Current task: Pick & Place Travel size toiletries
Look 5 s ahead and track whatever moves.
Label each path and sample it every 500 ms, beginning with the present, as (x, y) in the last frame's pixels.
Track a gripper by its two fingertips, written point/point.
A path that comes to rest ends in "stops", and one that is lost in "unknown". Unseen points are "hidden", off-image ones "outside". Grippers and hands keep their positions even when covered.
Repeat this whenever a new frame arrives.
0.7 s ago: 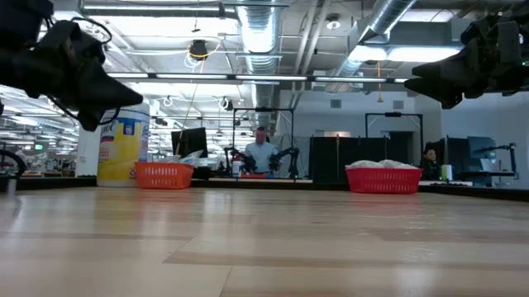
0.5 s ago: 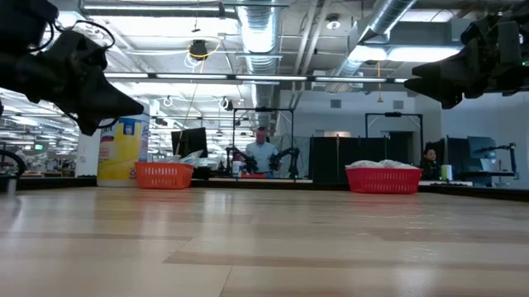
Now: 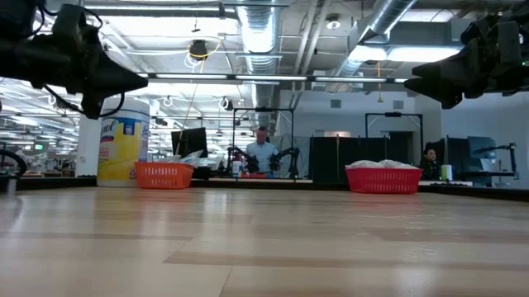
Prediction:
robot's left gripper: (149, 83)/(149, 83) (145, 67)/(145, 66) (141, 62)/(141, 61) (147, 97)/(147, 97) (150, 101)/(150, 101) (148, 76)/(147, 76) (136, 58)/(136, 58) (144, 83)/(143, 83) (146, 98)/(146, 97) stops

